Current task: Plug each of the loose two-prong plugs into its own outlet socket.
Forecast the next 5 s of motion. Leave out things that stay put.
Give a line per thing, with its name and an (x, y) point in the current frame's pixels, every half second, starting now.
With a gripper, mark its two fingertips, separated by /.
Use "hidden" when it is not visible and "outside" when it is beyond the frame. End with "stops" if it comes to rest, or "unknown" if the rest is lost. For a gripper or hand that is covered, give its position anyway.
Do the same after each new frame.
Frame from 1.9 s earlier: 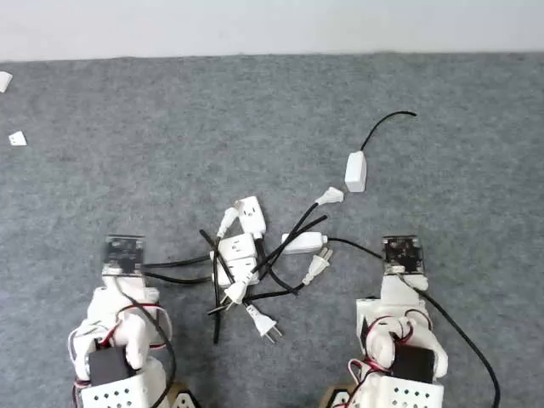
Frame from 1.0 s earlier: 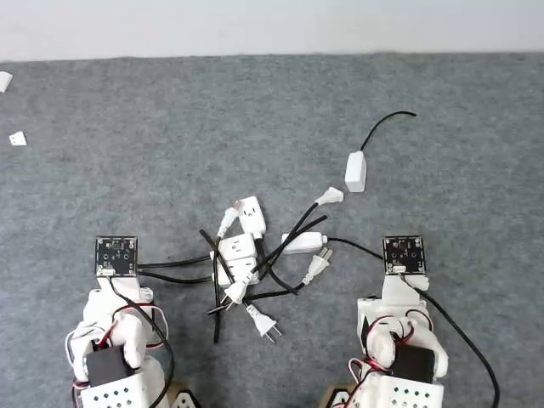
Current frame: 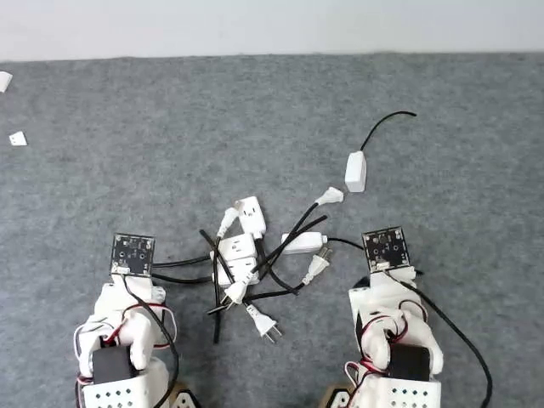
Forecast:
white two-prong plug: (237, 291) (237, 291) (237, 291) (237, 291) (237, 291) (237, 291) (237, 291) (237, 291) (238, 292) (238, 292) (225, 298)
left gripper: (136, 282)/(148, 283) (119, 253)/(147, 242) (166, 237)/(197, 231) (212, 221)/(247, 219) (237, 226)/(272, 226) (230, 223)/(262, 219) (234, 220)/(266, 214) (237, 219)/(269, 212) (233, 218)/(259, 211) (233, 216)/(259, 209) (231, 201)/(258, 196)
right gripper: (364, 278)/(382, 279) (374, 258)/(394, 260) (399, 266)/(416, 269) (423, 274)/(439, 279) (426, 275)/(441, 280) (424, 274)/(440, 279) (423, 273)/(439, 278) (423, 273)/(439, 278) (423, 272)/(439, 277) (419, 269)/(434, 274) (415, 264)/(430, 269)

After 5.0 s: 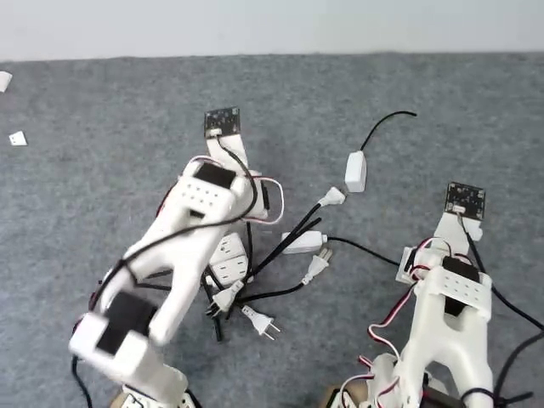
white outlet socket: hidden (172, 206) (133, 219) (72, 232) (71, 225) (71, 225) (71, 226) (71, 226) hidden hidden (259, 242)
white outlet socket: (224, 250) (224, 250) (224, 250) (224, 250) (224, 250) hidden hidden (196, 193) stops
white outlet socket: (230, 272) (230, 273) (230, 273) (230, 273) hidden hidden hidden (218, 199) stops
white outlet socket: (303, 242) (303, 242) (303, 242) (303, 242) (303, 242) hidden hidden hidden hidden (306, 218) (306, 218)
white two-prong plug: hidden (201, 222) (201, 222) (201, 222) (199, 220) (190, 213) (182, 206) (173, 202) stops
white two-prong plug: (332, 197) (332, 197) (332, 197) (332, 197) (333, 196) (334, 191) (335, 187) stops
white two-prong plug: (225, 298) (225, 319) (225, 327) (225, 327) (224, 319) (215, 277) (206, 234) (211, 205) (216, 203) stops
white two-prong plug: (260, 321) (261, 322) (261, 322) (261, 322) hidden hidden hidden (266, 228) stops
white two-prong plug: (317, 266) (317, 266) (317, 266) (317, 266) (317, 266) hidden hidden (313, 241) stops
left gripper: (231, 201)/(258, 196) (183, 219)/(209, 211) (129, 238)/(156, 225) (78, 251)/(99, 230) (78, 243)/(98, 224) (78, 243)/(98, 224) (78, 244)/(97, 224) (78, 244)/(96, 224) (116, 242)/(138, 228) (163, 240)/(190, 233) (245, 253)/(271, 255)
right gripper: (415, 264)/(430, 269) (415, 264)/(430, 269) (389, 260)/(405, 260) (320, 266)/(335, 260) (243, 312)/(251, 299) (235, 278)/(244, 266) (227, 243)/(238, 233) (241, 214)/(253, 204) (307, 235)/(320, 230) (378, 268)/(393, 267) (382, 267)/(396, 268)

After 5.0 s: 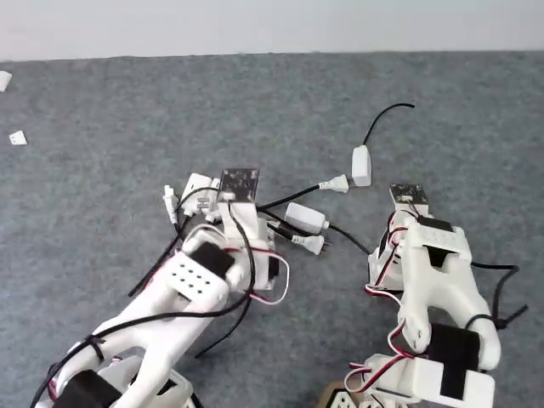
white outlet socket: (259, 242) hidden hidden hidden hidden (258, 253) hidden hidden hidden (238, 242) hidden
left gripper: (245, 253)/(271, 255) (247, 258)/(273, 263) (251, 261)/(277, 270) (257, 265)/(282, 274) (254, 264)/(278, 272) (237, 257)/(263, 260) (259, 265)/(285, 275) (253, 253)/(279, 260) (231, 243)/(258, 247) (219, 250)/(245, 258) (241, 259)/(265, 271)

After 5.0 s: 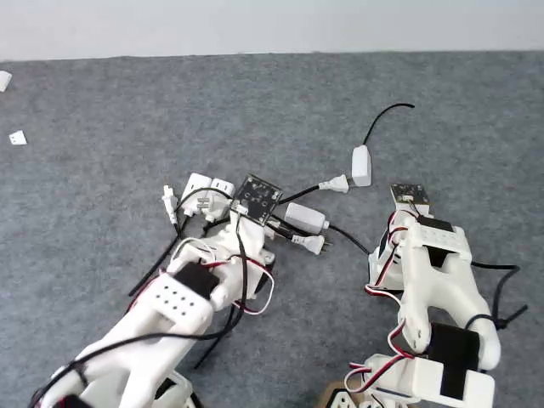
white outlet socket: hidden hidden hidden hidden hidden hidden (215, 248) (216, 250) (210, 255) (205, 260) hidden
left gripper: (241, 259)/(265, 271) (225, 245)/(250, 254) (215, 237)/(240, 243) (209, 237)/(234, 242) (202, 238)/(227, 243) (200, 242)/(225, 248) (204, 239)/(230, 242) (205, 240)/(230, 240) (198, 244)/(224, 244) (191, 248)/(218, 248) (200, 270)/(227, 273)

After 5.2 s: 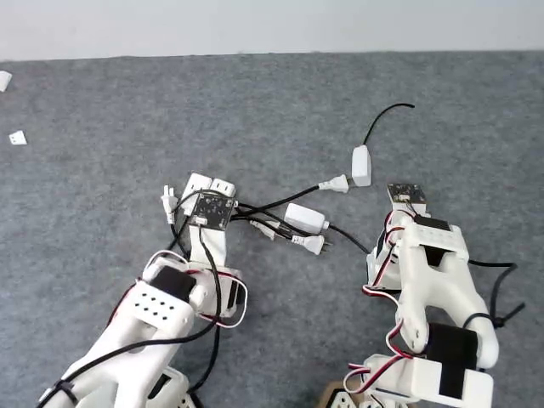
white outlet socket: hidden (238, 269) (240, 246) stops
white outlet socket: (306, 218) (306, 218) (306, 218) (306, 218) (306, 218) (306, 218) hidden hidden hidden hidden (310, 206)
white two-prong plug: (217, 203) (217, 203) (217, 203) (217, 203) (217, 203) (216, 205) (215, 207) (215, 207) (215, 208) (215, 208) (213, 223)
left gripper: (208, 284)/(235, 288) (220, 264)/(247, 263) (225, 240)/(256, 237) (219, 246)/(282, 245) (176, 255)/(228, 243) (140, 251)/(171, 235) (125, 245)/(151, 229) (119, 239)/(144, 221) (115, 234)/(139, 214) (115, 233)/(136, 209) (115, 233)/(136, 208)
right gripper: (379, 267)/(394, 268) (379, 267)/(394, 268) (379, 267)/(394, 268) (378, 267)/(394, 267) (352, 262)/(370, 257) (319, 252)/(338, 240) (303, 248)/(324, 230) (298, 248)/(320, 226) (293, 246)/(316, 221) (290, 241)/(313, 215) (292, 240)/(302, 225)

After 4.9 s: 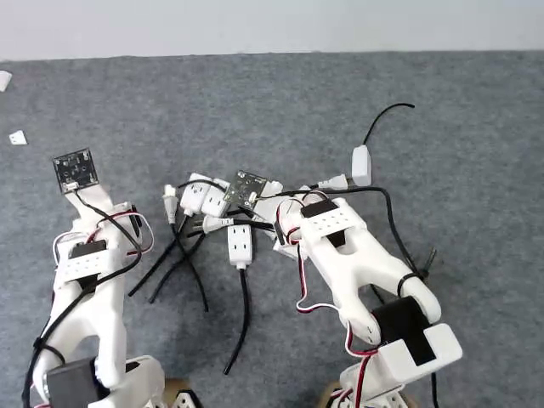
white two-prong plug: (213, 224) (213, 220) (220, 209) (217, 222) hidden hidden hidden hidden hidden hidden (217, 224)
white two-prong plug: hidden hidden hidden (271, 199) (204, 218) (207, 220) (210, 221) (213, 225) (217, 241) (224, 237) (244, 220)
left gripper: (115, 233)/(136, 208) (115, 233)/(136, 208) (115, 233)/(136, 208) (115, 235)/(136, 212) (136, 244)/(166, 239) (146, 257)/(171, 256) (155, 270)/(177, 274) (160, 275)/(180, 280) (163, 272)/(183, 277) (159, 269)/(180, 272) (148, 258)/(170, 260)
right gripper: (292, 240)/(302, 224) (292, 240)/(301, 225) (292, 228)/(302, 215) (265, 207)/(279, 196) (200, 228)/(213, 213) (203, 229)/(216, 215) (206, 229)/(219, 216) (208, 233)/(221, 221) (212, 249)/(225, 236) (218, 245)/(231, 233) (237, 226)/(252, 216)

